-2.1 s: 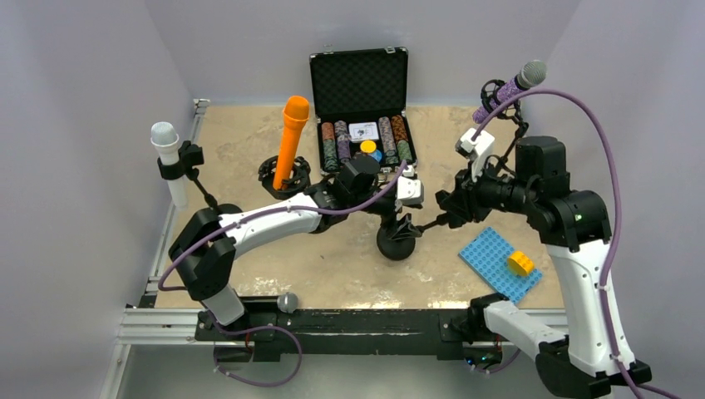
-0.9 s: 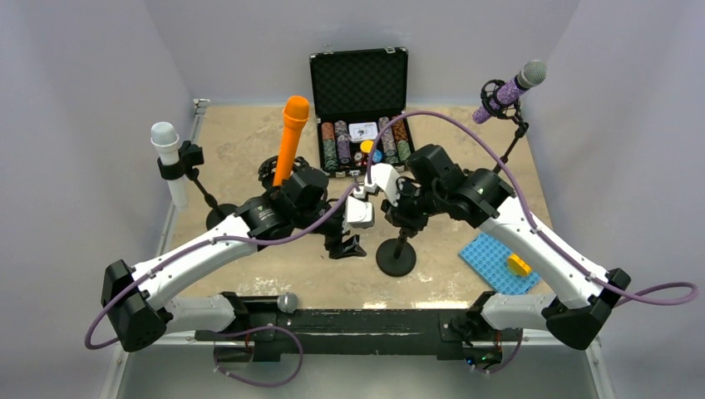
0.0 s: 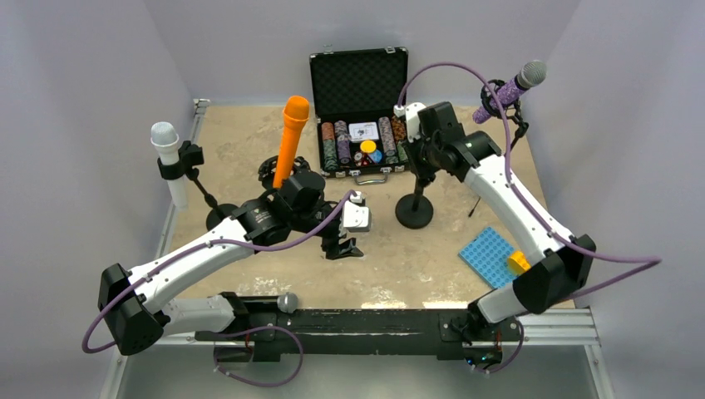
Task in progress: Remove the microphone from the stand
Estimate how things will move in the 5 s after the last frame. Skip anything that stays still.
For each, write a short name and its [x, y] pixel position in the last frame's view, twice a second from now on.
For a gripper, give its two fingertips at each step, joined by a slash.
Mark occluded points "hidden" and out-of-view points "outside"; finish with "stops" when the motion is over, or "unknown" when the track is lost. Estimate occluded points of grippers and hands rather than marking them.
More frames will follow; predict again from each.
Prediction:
black round-base stand with clip: [416, 195] [403, 183] stops
orange microphone: [291, 141] [291, 141] [291, 141] [291, 141] [291, 141] [290, 140] [290, 139] [309, 114] [327, 115] [328, 130] [323, 142]
robot's left gripper: [364, 228]/[363, 253] [364, 228]/[363, 253] [363, 223]/[362, 250] [333, 190]/[334, 227] [249, 207]/[264, 246] [241, 204]/[266, 236] [257, 197]/[281, 226] [274, 189]/[293, 218] [281, 130]/[301, 177] [327, 115]/[337, 149] [334, 138]/[337, 154]
robot's right gripper: [413, 170]/[418, 167] [400, 147]/[405, 144] [388, 146]/[412, 130] [386, 145]/[404, 116] [325, 151]/[334, 125] [288, 140]/[300, 118] [279, 130]/[286, 121] [280, 97]/[284, 79] [320, 114]/[320, 89] [324, 134]/[318, 108] [327, 146]/[317, 102]

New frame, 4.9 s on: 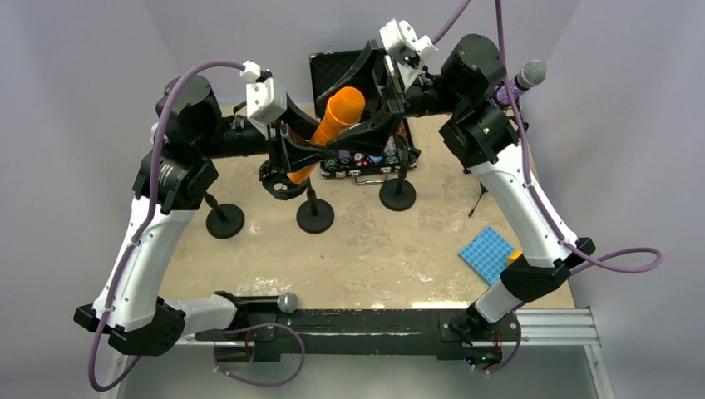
orange microphone: [328, 132] [288, 212] [264, 267] [259, 278] stops
black round-base stand with shock mount: [298, 194] [298, 194] [298, 194] [298, 194] [298, 194] [298, 194] [299, 194] [300, 195] [300, 195] [320, 207] [345, 215]
robot's left gripper: [335, 135]/[337, 151] [298, 204]/[297, 221] [267, 266]/[261, 279] [255, 278]/[252, 289] [258, 273]/[252, 292] [256, 269]/[251, 288] [260, 241]/[257, 264] [267, 253]/[270, 276] [271, 245]/[279, 266] [274, 235]/[283, 255] [283, 228]/[290, 248]
robot's right gripper: [326, 143]/[317, 102] [383, 200]/[379, 148] [390, 201]/[399, 159] [391, 201]/[400, 161] [390, 202]/[400, 161] [384, 204]/[390, 166] [363, 202]/[364, 167] [303, 193]/[294, 162] [290, 202]/[283, 180] [320, 212]/[315, 203] [366, 228]/[355, 217]

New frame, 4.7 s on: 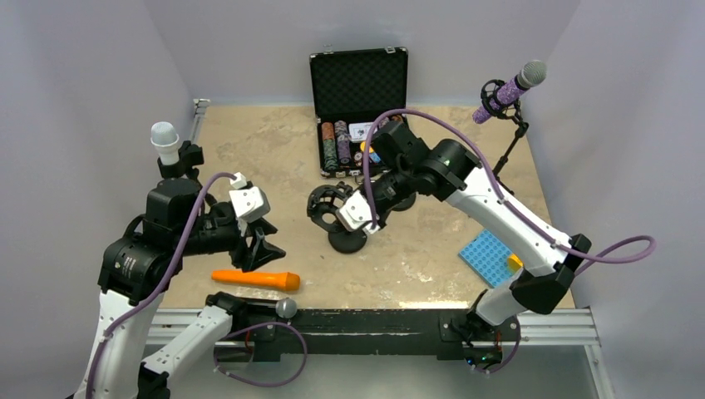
black round-base stand with shock mount: [337, 218] [351, 213] [351, 214] [351, 214] [361, 221] [374, 230] [389, 244] [398, 254] [390, 250] [369, 241] [361, 245]
robot's left gripper: [278, 231]/[286, 251] [283, 226]/[291, 246] [288, 226]/[294, 245] [287, 228]/[293, 248] [289, 228]/[296, 248] [306, 222]/[310, 244] [361, 219]/[357, 242] [395, 221]/[388, 242] [398, 239]/[394, 247] [363, 231]/[363, 240] [362, 228]/[362, 251]
robot's right gripper: [344, 224]/[338, 216] [376, 223]/[355, 198] [349, 170]/[346, 139] [341, 189]/[345, 172] [341, 192]/[343, 184] [367, 206]/[367, 204] [401, 236]/[401, 234] [412, 247]/[411, 245] [411, 245]/[411, 243] [407, 233]/[407, 231] [405, 227]/[405, 227]

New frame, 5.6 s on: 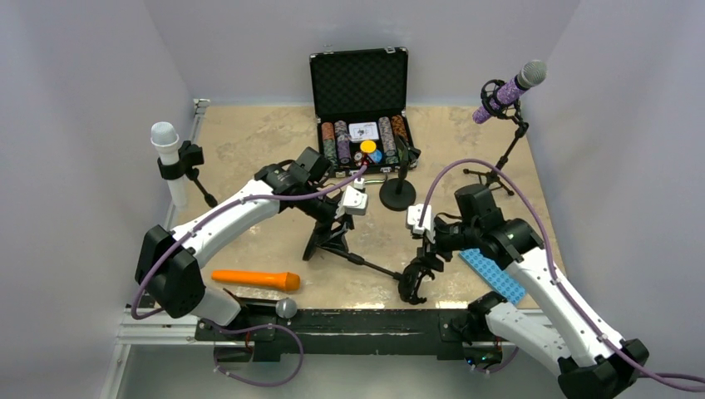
orange microphone: [257, 280] [257, 280] [257, 280] [253, 290] [257, 282] [262, 268] [267, 253] stops
black round-base stand with shock mount: [365, 265] [362, 270] [362, 271] [359, 280] [369, 236] [367, 247] [365, 245] [366, 254] [376, 261] [375, 256] [377, 255]
black microphone with silver head: [256, 305] [256, 305] [256, 305] [252, 305] [258, 299] [264, 286] [269, 277] [267, 272] [267, 276] [263, 286] [263, 287]
robot's left gripper: [354, 230]/[349, 251] [350, 233]/[346, 254] [350, 234]/[346, 254] [350, 239]/[347, 257] [360, 242]/[357, 257] [368, 230]/[364, 246] [364, 244]/[363, 253] [364, 254]/[363, 260] [366, 233]/[367, 254] [374, 250]/[371, 264] [372, 257]/[371, 262]
robot's right gripper: [412, 262]/[413, 238] [426, 293]/[424, 260] [420, 297]/[417, 267] [416, 259]/[416, 256] [422, 221]/[422, 217] [419, 225]/[419, 221] [415, 220]/[414, 216] [415, 226]/[415, 221] [430, 239]/[430, 234] [428, 228]/[428, 224] [428, 227]/[428, 222]

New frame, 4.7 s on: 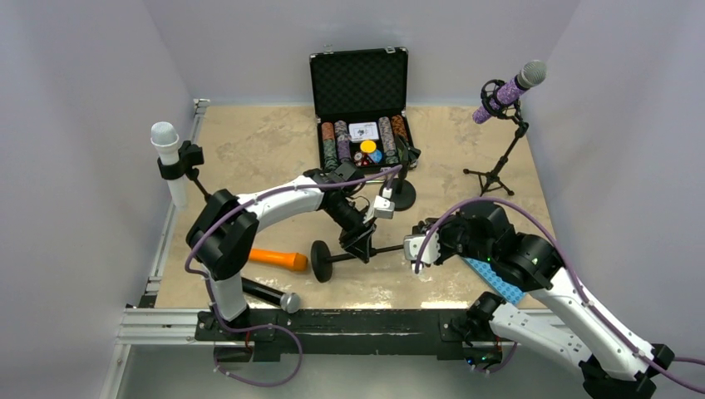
black round-base stand with shock mount: [374, 254] [381, 250] [388, 225] [390, 222] [390, 223] [381, 231] [374, 241] [369, 245] [367, 241] [349, 221] [336, 198]
robot's left gripper: [370, 255]/[369, 262] [380, 250]/[380, 257] [394, 226]/[395, 233] [391, 225]/[393, 232] [389, 223]/[391, 230] [381, 209]/[389, 235] [333, 211]/[347, 244] [308, 226]/[324, 258] [302, 226]/[319, 258] stops
robot's right gripper: [427, 225]/[427, 220] [429, 215]/[429, 210] [436, 211]/[451, 175] [421, 207]/[436, 183] [417, 208]/[425, 196] [393, 217]/[394, 201] [378, 229]/[374, 213] [370, 244]/[365, 230] [369, 238]/[366, 224] [344, 177]/[344, 177] [338, 162]/[338, 162]

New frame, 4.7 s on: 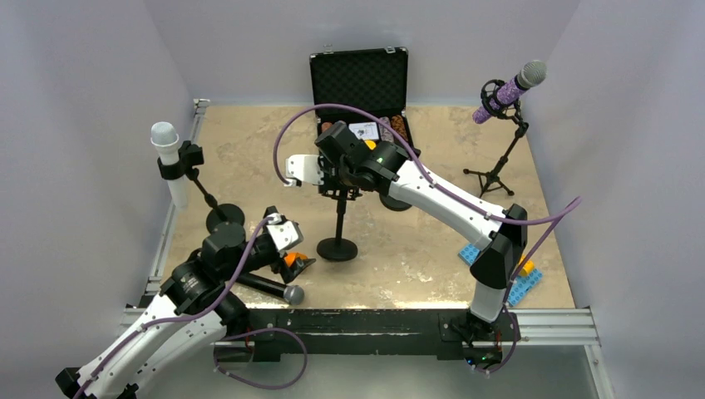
black round-base stand with shock mount: [339, 216] [333, 182] [329, 188] stops
purple glitter microphone: [510, 91] [510, 91] [510, 91] [510, 91] [510, 91] [510, 91] [509, 92] [509, 93] [509, 94] [509, 111] [482, 164]
black tripod microphone stand: [499, 154] [499, 154] [499, 154] [499, 154] [499, 154] [499, 154] [499, 154] [499, 154] [499, 155] [499, 165] [481, 216]
robot's left gripper: [298, 225]/[315, 258] [299, 225]/[316, 258] [299, 225]/[315, 257] [296, 219]/[310, 255] [313, 220]/[321, 257] [317, 216]/[325, 253] [318, 214]/[325, 252] [321, 212]/[329, 249] [321, 212]/[329, 249] [326, 212]/[333, 249] [330, 205]/[339, 242]
robot's right gripper: [339, 173]/[339, 172] [340, 148]/[340, 148] [339, 143]/[339, 142] [366, 129]/[380, 94] [519, 81]/[573, 67] [514, 73]/[555, 75] [509, 74]/[543, 77] [512, 76]/[536, 78] [509, 80]/[530, 81] [515, 96]/[539, 90] [475, 151]/[493, 137]

